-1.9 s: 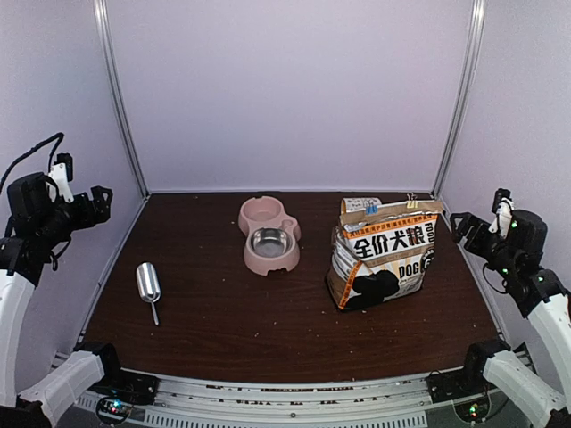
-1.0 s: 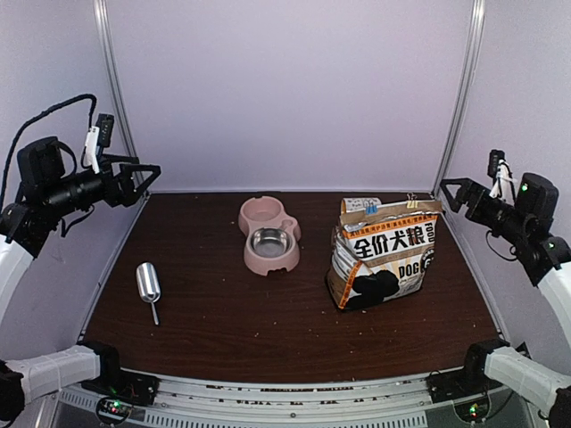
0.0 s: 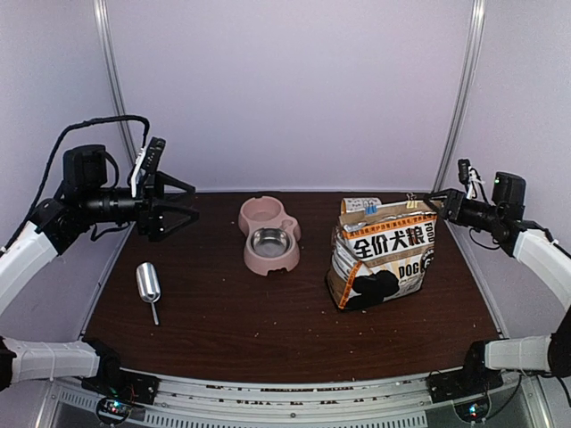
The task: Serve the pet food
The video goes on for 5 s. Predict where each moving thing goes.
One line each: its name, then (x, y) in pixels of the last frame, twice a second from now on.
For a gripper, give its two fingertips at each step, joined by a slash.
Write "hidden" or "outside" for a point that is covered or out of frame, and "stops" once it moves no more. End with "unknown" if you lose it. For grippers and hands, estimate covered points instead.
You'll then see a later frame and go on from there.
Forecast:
dog food bag: (383, 255) (381, 261) (379, 265) (378, 266) (378, 267) (356, 279) (327, 293) (298, 307) stops
blue binder clip: (371, 208) (367, 213) (364, 216) (363, 218) (362, 220) (337, 233) (303, 245) (270, 258) stops
yellow binder clip: (411, 202) (411, 211) (410, 217) (408, 218) (406, 219) (387, 230) (358, 245) (330, 260) stops
robot's left gripper: (195, 192)/(199, 216) (225, 208)/(232, 231) (314, 206)/(335, 220) (336, 226)/(348, 232) (342, 232)/(344, 233) (311, 250)/(311, 251) (273, 264)/(273, 264) (241, 269)/(241, 269) (239, 270)/(239, 270) (240, 269)/(239, 270) (240, 268)/(239, 275)
robot's right gripper: (424, 198)/(431, 201) (430, 210)/(430, 210) (430, 218)/(430, 218) (430, 219)/(431, 219) (428, 219)/(428, 219) (408, 230)/(408, 230) (403, 236)/(408, 233) (387, 248)/(389, 237) (355, 260)/(357, 242) (352, 277)/(354, 267) (356, 272)/(356, 272)

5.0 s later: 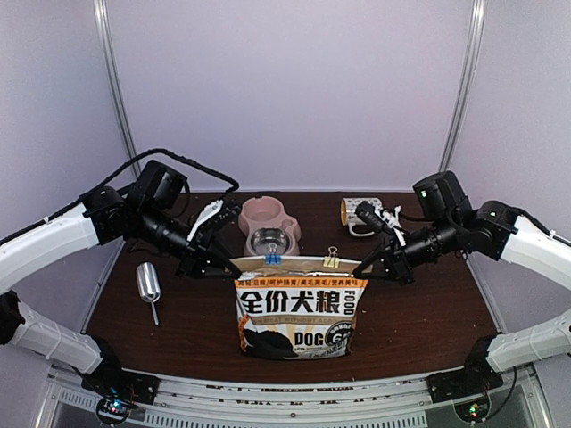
blue binder clip: (272, 256) (272, 258) (273, 259) (273, 259) (273, 259) (274, 259) (274, 259) (273, 261) (273, 257) (301, 218) (382, 221)
robot's right gripper: (356, 272)/(356, 272) (352, 256)/(360, 234) (298, 237)/(313, 214) (280, 251)/(290, 228) (268, 260)/(278, 235) (266, 271)/(273, 249) (267, 269)/(271, 252) (268, 263)/(272, 251) (266, 255)/(268, 249) (287, 215)/(289, 210) (387, 203)/(390, 202)

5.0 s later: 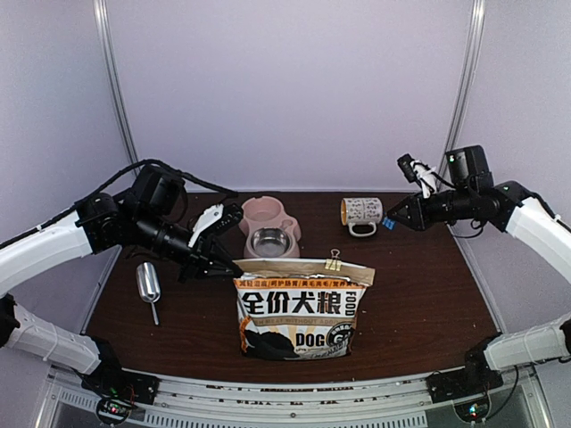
blue binder clip: (389, 222) (388, 255) (390, 272) (394, 276) stops
robot's right gripper: (389, 214)/(392, 212) (384, 259)/(389, 258) (389, 265)/(395, 265) (386, 266)/(402, 267) (388, 249)/(409, 250) (370, 222)/(379, 213) (333, 257)/(335, 240) (335, 272)/(335, 257) (333, 264)/(334, 252) (331, 262)/(333, 255) (333, 252)/(334, 248)

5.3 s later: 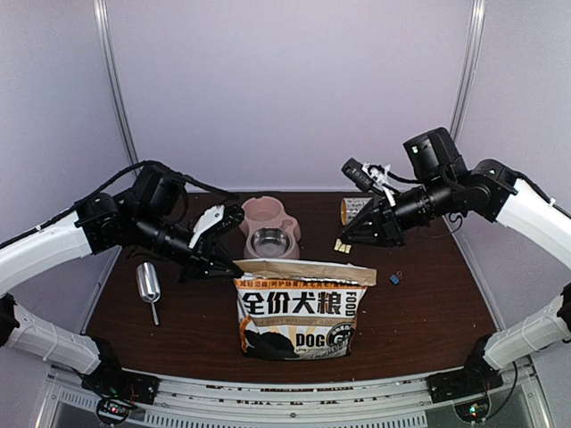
yellow binder clip: (343, 245) (372, 252) (392, 262) (393, 276) (392, 282) (394, 289) (394, 289) (394, 289) hidden hidden hidden
robot's left gripper: (242, 274)/(242, 275) (242, 274)/(242, 275) (242, 274)/(242, 275) (242, 274)/(242, 275) (239, 259)/(239, 287) (197, 207)/(211, 239) (164, 191)/(189, 207) (164, 192)/(190, 208) (163, 192)/(189, 207) (163, 192)/(189, 206) (182, 198)/(200, 217)
robot's right gripper: (342, 238)/(344, 234) (388, 229)/(391, 227) (390, 257)/(394, 256) (392, 267)/(396, 267) (381, 271)/(400, 273) (388, 250)/(411, 252) (351, 234)/(373, 212) (296, 290)/(311, 248) (304, 266)/(311, 245) (313, 251)/(313, 250) (331, 255)/(332, 255)

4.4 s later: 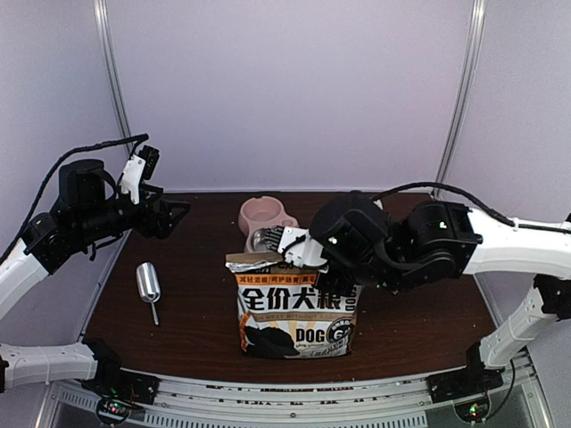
dog food bag: (299, 304) (306, 305) (313, 306) (318, 306) stops
robot's left gripper: (163, 192)/(189, 206) (176, 196)/(197, 213) (220, 225)/(226, 255) (222, 228)/(228, 259) (218, 225)/(226, 256) stops
robot's right gripper: (311, 252)/(311, 251) (331, 253)/(331, 253) (323, 253)/(328, 248) (290, 253)/(309, 223) (281, 245)/(297, 221) (300, 228)/(301, 228) (299, 228)/(305, 225) (315, 227)/(328, 218) (306, 235)/(317, 224) (310, 240)/(320, 228) (313, 240)/(322, 230)

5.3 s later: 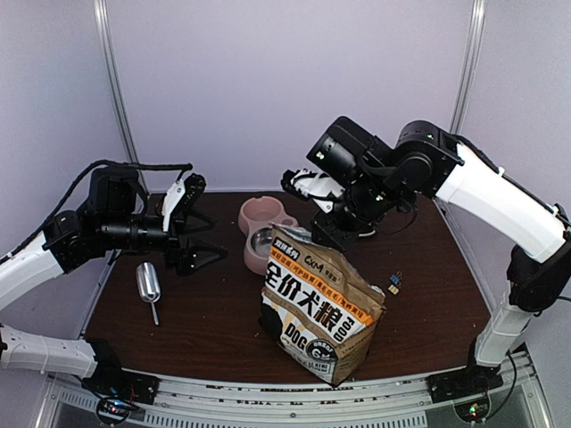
dog food bag: (319, 305) (318, 306) (317, 307) (317, 307) (318, 308) (318, 307) (320, 305) (318, 302) (256, 296) (249, 291) (247, 290)
robot's left gripper: (217, 224)/(227, 254) (217, 224)/(227, 254) (222, 221)/(231, 257) (282, 243)/(283, 271) (300, 246)/(300, 264) (308, 253)/(308, 256) (284, 253)/(284, 254) (273, 253)/(273, 254) (210, 234)/(210, 235) (192, 208)/(206, 242) (149, 187)/(178, 204)
robot's right gripper: (317, 238)/(324, 229) (314, 255)/(316, 252) (306, 258)/(306, 258) (309, 257)/(310, 257) (310, 256)/(310, 256) (314, 254)/(314, 254) (332, 233)/(332, 233) (328, 234)/(328, 234) (262, 224)/(262, 224) (230, 192)/(255, 182) (312, 221)/(336, 202)

